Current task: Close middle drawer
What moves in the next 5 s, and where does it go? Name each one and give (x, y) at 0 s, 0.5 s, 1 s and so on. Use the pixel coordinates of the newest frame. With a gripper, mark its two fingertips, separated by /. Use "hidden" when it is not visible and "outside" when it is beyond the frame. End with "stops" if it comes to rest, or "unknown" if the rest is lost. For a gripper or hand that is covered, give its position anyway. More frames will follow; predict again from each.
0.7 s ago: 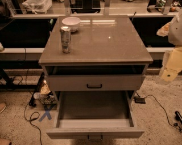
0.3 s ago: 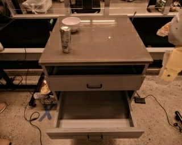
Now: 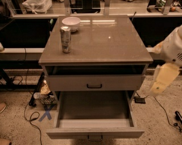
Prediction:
gray drawer with black handle: (95, 113) (95, 113) (95, 113) (95, 113) (95, 113) (95, 113) (95, 113) (95, 113) (95, 113) (95, 111) (95, 107)
robot gripper with yellow fingers: (153, 95)/(149, 90) (144, 103)/(140, 99) (137, 119)/(134, 115) (132, 133)/(129, 130) (124, 140)/(122, 136) (120, 144)/(118, 141) (122, 144)/(120, 143) (126, 144)/(125, 144) (132, 144)/(131, 143) (130, 143)/(128, 139) (126, 138)/(125, 134)

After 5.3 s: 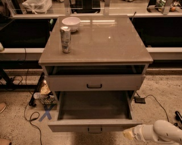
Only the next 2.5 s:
gray drawer with black handle: (95, 107) (94, 104) (94, 99) (94, 91) (94, 88) (94, 88)
robot gripper with yellow fingers: (125, 136)/(123, 132) (120, 128)/(119, 126) (117, 122)/(116, 120) (114, 113)/(113, 111) (110, 106)/(109, 103) (113, 108)/(112, 105)

